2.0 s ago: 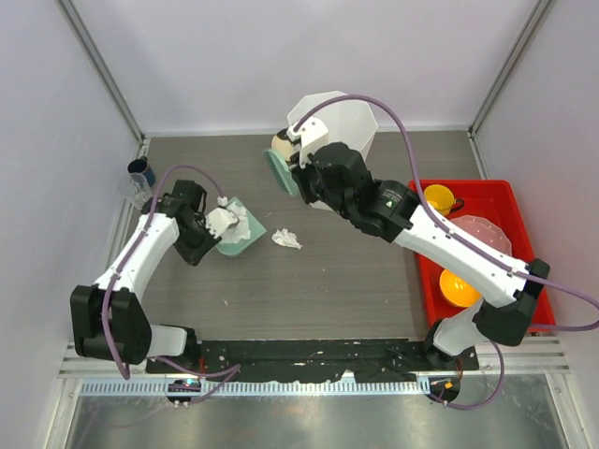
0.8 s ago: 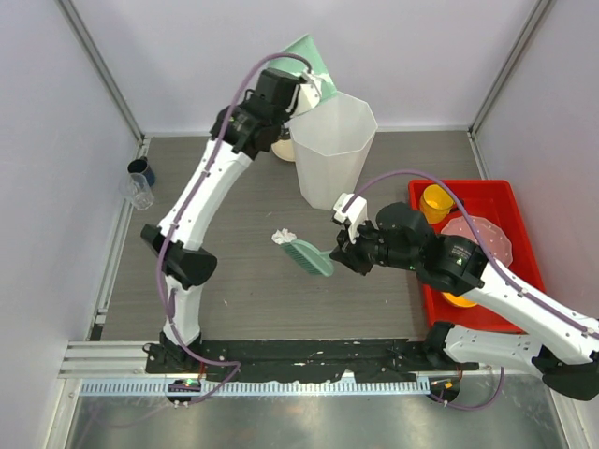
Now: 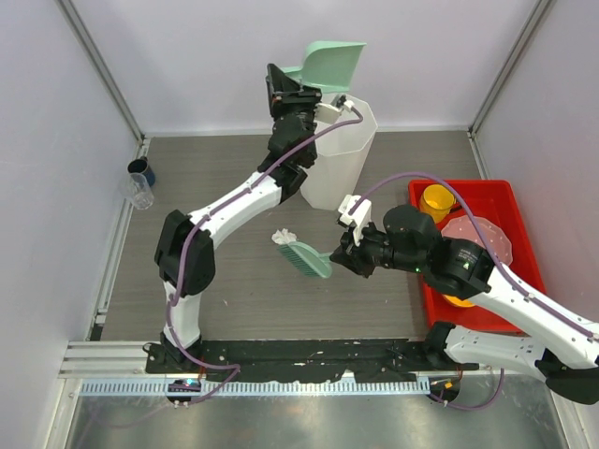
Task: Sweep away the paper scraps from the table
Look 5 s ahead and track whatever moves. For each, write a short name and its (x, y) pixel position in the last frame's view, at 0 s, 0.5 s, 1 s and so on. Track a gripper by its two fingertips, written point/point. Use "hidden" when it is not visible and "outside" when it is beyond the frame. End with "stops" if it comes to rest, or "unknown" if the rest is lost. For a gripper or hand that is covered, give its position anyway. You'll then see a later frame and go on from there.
green dustpan: (325, 66) (223, 55) (215, 183) (227, 266) (236, 264) (244, 246) (236, 162) (256, 87) (307, 91) (324, 77) (307, 64)
green hand brush: (312, 258) (334, 228) (325, 227) (306, 232) (269, 237) (282, 199) (307, 237) (317, 261) stops
small crumpled white paper: (286, 239) (286, 239) (286, 239) (286, 239) (246, 260) (241, 249) (233, 174) (249, 107) (297, 99) (335, 135) hidden
robot's left gripper: (271, 68)/(270, 74) (191, 77)/(196, 83) (171, 245)/(175, 250) (182, 278)/(184, 283) (193, 276)/(195, 281) (202, 269)/(205, 274) (195, 203)/(200, 208) (218, 126)/(224, 131) (262, 90)/(263, 97) (272, 69)/(271, 74) (267, 68)/(267, 73)
robot's right gripper: (332, 256)/(333, 254) (349, 232)/(352, 230) (322, 222)/(324, 220) (302, 222)/(304, 221) (264, 230)/(266, 229) (286, 198)/(288, 197) (327, 238)/(328, 235) (331, 257)/(332, 255) stops

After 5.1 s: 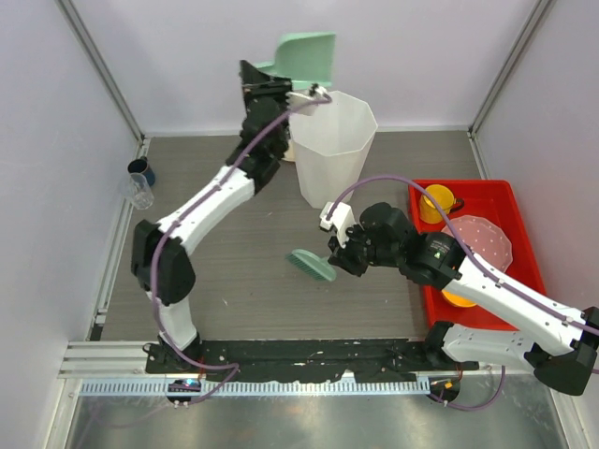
green dustpan: (301, 60) (197, 109) (201, 189) (204, 239) stops
green hand brush: (316, 264) (315, 262) (312, 262) (298, 237) (250, 232) (218, 248) (225, 245) (246, 243) (268, 245) stops
robot's left gripper: (242, 65)/(243, 71) (163, 198)/(168, 203) (172, 268)/(177, 271) (166, 246)/(190, 264) (130, 210)/(167, 209) (128, 211)/(163, 206) (129, 212)/(164, 207) (133, 212)/(168, 208) (165, 212)/(197, 213) (183, 213)/(214, 216) (183, 210)/(214, 211)
robot's right gripper: (330, 260)/(332, 257) (325, 257)/(326, 255) (324, 258)/(325, 256) (315, 245)/(316, 243) (241, 224)/(242, 221) (216, 255)/(215, 253) (221, 280)/(213, 253) (222, 286)/(216, 254) (322, 233)/(345, 216) (402, 211)/(431, 218) (409, 211)/(439, 217)

